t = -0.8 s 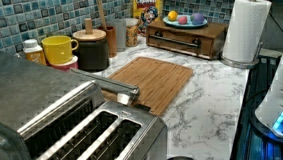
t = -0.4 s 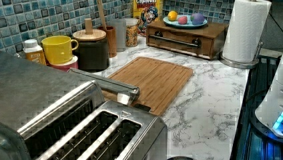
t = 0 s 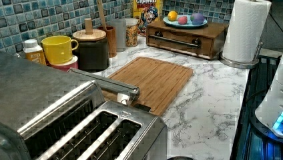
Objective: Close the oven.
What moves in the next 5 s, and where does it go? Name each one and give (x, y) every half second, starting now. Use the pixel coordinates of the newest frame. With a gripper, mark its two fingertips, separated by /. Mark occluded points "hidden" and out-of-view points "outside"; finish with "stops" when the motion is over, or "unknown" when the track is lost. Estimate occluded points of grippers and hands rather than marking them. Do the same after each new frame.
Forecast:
black robot gripper: outside outside outside (120, 46)/(118, 45) (120, 66)/(118, 64) (114, 77)/(112, 75) (110, 81)/(108, 79) (107, 82)/(105, 80) (111, 85)/(108, 83) (112, 85)/(109, 83) (110, 82)/(108, 80)

